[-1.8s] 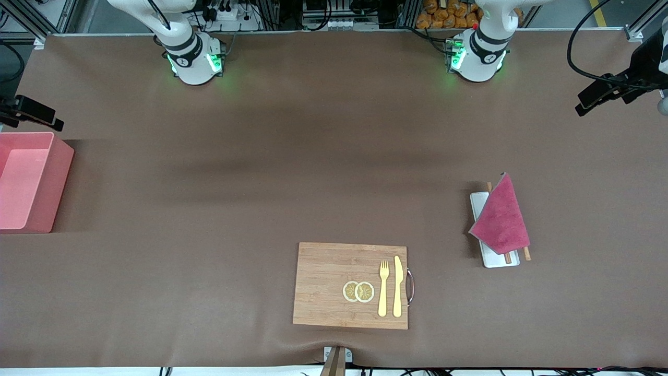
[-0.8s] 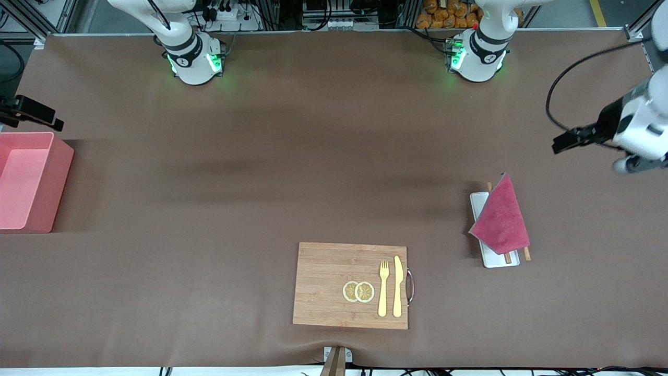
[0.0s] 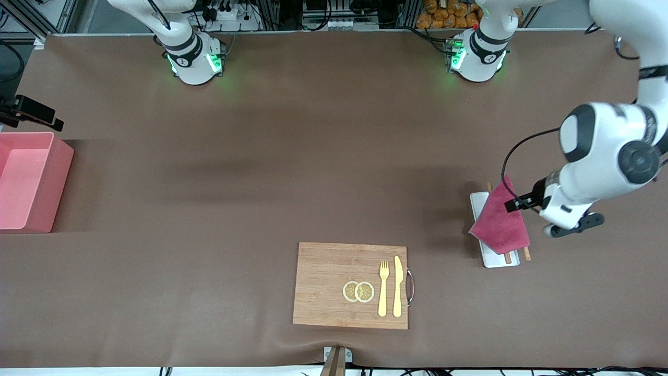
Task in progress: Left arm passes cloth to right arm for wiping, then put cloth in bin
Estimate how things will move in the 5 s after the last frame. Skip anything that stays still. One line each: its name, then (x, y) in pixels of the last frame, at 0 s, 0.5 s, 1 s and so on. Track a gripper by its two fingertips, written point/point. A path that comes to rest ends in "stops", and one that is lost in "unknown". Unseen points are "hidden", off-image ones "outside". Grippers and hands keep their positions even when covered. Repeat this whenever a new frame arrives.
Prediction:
pink cloth: (502, 218) (502, 218) (502, 218) (503, 218) (506, 219) (508, 219) (443, 207) (366, 196) (309, 192) (282, 192) (274, 196)
robot's left gripper: (508, 209)/(531, 202) (509, 215)/(523, 211) (509, 215)/(522, 211) (512, 215)/(519, 213) (516, 214)/(517, 214) (508, 214)/(509, 214) (440, 196)/(441, 195) (359, 182)/(360, 182) (297, 175)/(298, 174) (275, 177)/(275, 176) (268, 183)/(268, 183)
robot's right gripper: (19, 123)/(61, 127) (19, 123)/(61, 127) (19, 123)/(61, 127) (20, 123)/(61, 127) (20, 123)/(61, 127) (20, 123)/(61, 127) (20, 123)/(61, 127) (29, 127)/(70, 130) (109, 163)/(142, 160) (162, 188)/(190, 188) (193, 181)/(216, 196)

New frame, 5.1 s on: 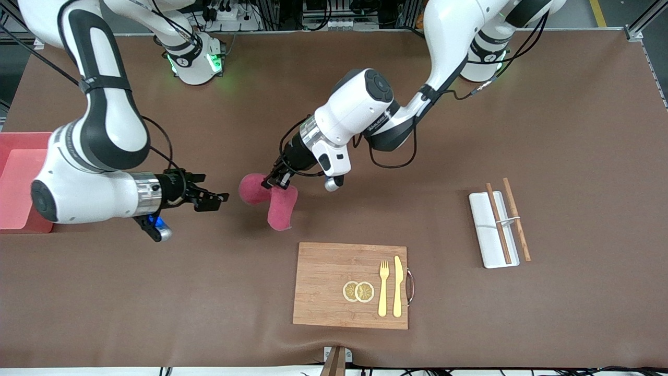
pink cloth: (270, 198) (267, 204) (262, 201) (263, 199) (255, 202) (226, 204) (153, 198) (103, 187) (74, 184) (88, 193) (153, 203)
robot's left gripper: (264, 186)/(264, 186) (260, 192)/(261, 192) (256, 190)/(256, 189) (258, 193)/(258, 192) (271, 208)/(270, 190) (341, 216)/(341, 181) (455, 200)/(476, 171) (529, 166)/(566, 149) (582, 151)/(625, 138) (581, 147)/(624, 135) (573, 144)/(615, 133)
robot's right gripper: (205, 178)/(227, 197) (219, 183)/(236, 205) (235, 184)/(250, 203) (246, 191)/(248, 193) (244, 191)/(245, 191) (204, 198)/(205, 198) (127, 196)/(127, 196) (69, 183)/(70, 183) (38, 176)/(39, 176) (69, 189)/(70, 189) (148, 207)/(149, 207)

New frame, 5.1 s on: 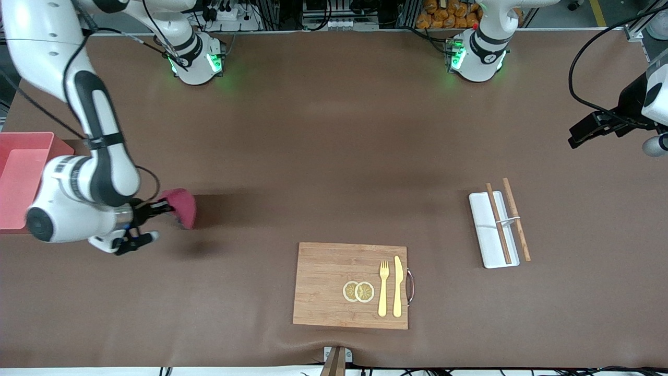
pink cloth: (178, 206) (188, 190) (122, 177) (50, 168) (36, 174) (23, 180) stops
robot's left gripper: (572, 145)/(614, 134) (573, 135)/(614, 124) (577, 133)/(620, 121) (580, 126)/(624, 114) (571, 122)/(616, 113) (569, 119)/(615, 110) (563, 121)/(609, 113) (578, 124)/(622, 116) stops
robot's right gripper: (171, 207)/(171, 207) (185, 191)/(186, 191) (102, 179)/(103, 178) (20, 162)/(21, 162) outside outside outside/(14, 168) (25, 153)/(66, 147) (37, 117)/(76, 124) (36, 117)/(74, 125) unknown

